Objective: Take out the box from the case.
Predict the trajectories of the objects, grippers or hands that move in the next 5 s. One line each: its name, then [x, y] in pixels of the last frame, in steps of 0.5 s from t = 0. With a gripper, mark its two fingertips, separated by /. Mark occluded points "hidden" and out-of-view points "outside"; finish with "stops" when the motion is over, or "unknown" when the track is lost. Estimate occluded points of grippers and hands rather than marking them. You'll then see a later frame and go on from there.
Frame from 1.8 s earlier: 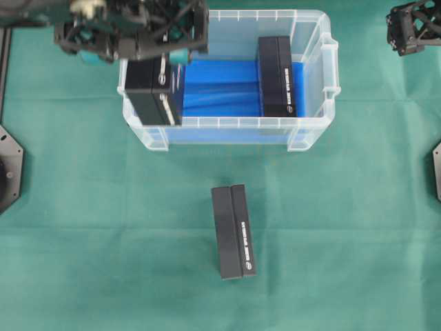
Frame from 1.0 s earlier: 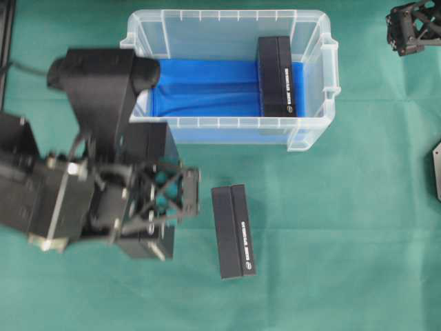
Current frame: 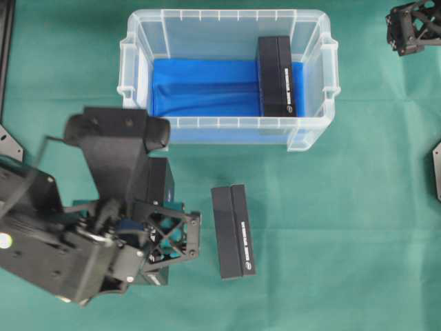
black cardboard box: [147, 221] [150, 226] [158, 229] [165, 225] stops
left gripper: [121, 221]/[174, 223] [128, 227]/[172, 229] [138, 230]/[178, 232] [145, 230]/[184, 232] [137, 228]/[186, 232] [124, 220]/[176, 225] [100, 213]/[158, 218] [77, 217]/[136, 221] [55, 228]/[112, 231] [34, 228]/[73, 238] [16, 218]/[24, 241]

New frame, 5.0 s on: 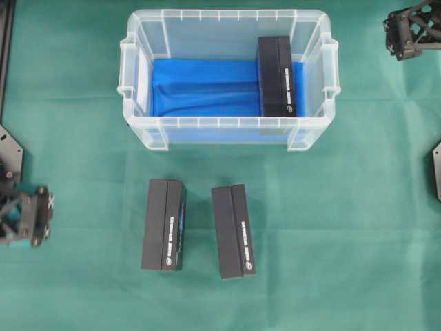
left gripper: [15, 217]/[22, 241] [28, 101]/[33, 127] [43, 31]/[48, 55] [43, 30]/[49, 54] [44, 30]/[50, 54] stops
right gripper: [398, 32]/[408, 54] [397, 34]/[407, 57] [397, 34]/[407, 57] [397, 34]/[407, 57] [390, 28]/[400, 51] [357, 23]/[368, 44] [276, 42]/[313, 48] [256, 49]/[302, 51] [255, 50]/[302, 51] [255, 54]/[302, 54] [254, 62]/[302, 61]

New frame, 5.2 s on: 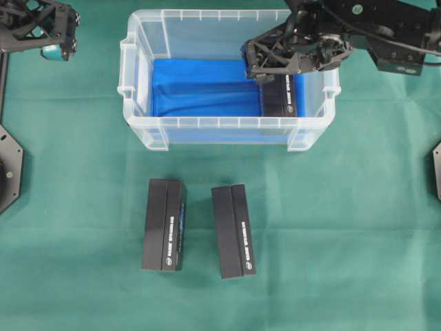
black cardboard box: [277, 80] [277, 80] [276, 79] [277, 79] [280, 75] [295, 62] [303, 53] [307, 46] [307, 54] [309, 72] [310, 147]
right gripper: [253, 66]/[302, 63] [253, 70]/[299, 68] [255, 74]/[296, 71] [257, 73]/[294, 70] [261, 65]/[298, 63] [274, 44]/[316, 43] [281, 33]/[324, 32] [283, 26]/[329, 25] [283, 35]/[330, 33] [285, 54]/[332, 53] [283, 137]/[337, 135]

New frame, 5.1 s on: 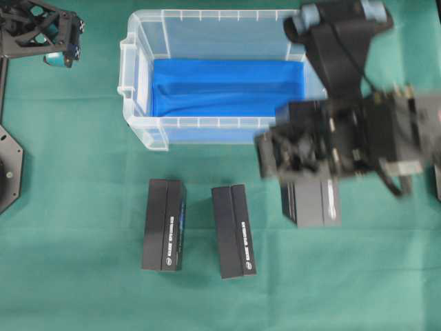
black cardboard box: [310, 165] [320, 226] [315, 229] [311, 235] [311, 236] [309, 234] [308, 230] stops
left gripper: [51, 35]/[56, 60] [51, 35]/[56, 60] [51, 36]/[56, 61] [52, 37]/[56, 62] [52, 39]/[56, 63] [52, 39]/[56, 63] [52, 39]/[55, 63] [52, 38]/[56, 63] [52, 39]/[57, 64] [54, 44]/[59, 70] [54, 46]/[59, 72]
right gripper: [283, 157]/[338, 155] [289, 229]/[349, 225] [288, 232]/[341, 228] [287, 237]/[333, 233] [289, 236]/[333, 233] [285, 234]/[332, 231] [283, 229]/[337, 227] [308, 227]/[363, 224] [364, 226]/[416, 222] [386, 226]/[435, 221] [387, 214]/[436, 209]

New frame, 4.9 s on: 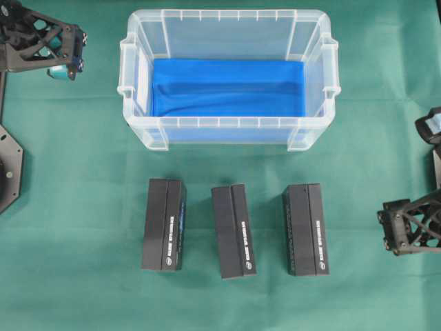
left gripper: [54, 46]/[59, 72] [54, 46]/[58, 73] [54, 47]/[58, 73] [54, 47]/[58, 73] [54, 47]/[58, 74] [53, 47]/[57, 74] [50, 47]/[55, 75] [45, 48]/[50, 76] [43, 48]/[48, 76] [41, 49]/[46, 76] [38, 49]/[43, 77]
right gripper: [386, 227]/[435, 222] [394, 147]/[433, 149] [406, 49]/[418, 74] [406, 45]/[417, 70] [405, 42]/[416, 67] stops

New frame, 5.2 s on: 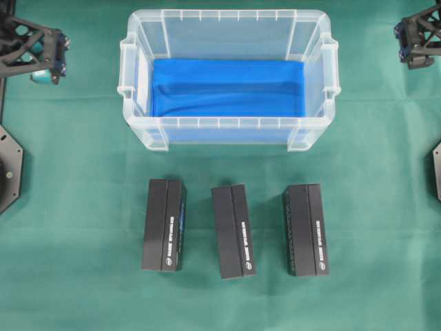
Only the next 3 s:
right gripper: [407, 39]/[418, 63] [406, 39]/[418, 64] [399, 37]/[410, 62] stops

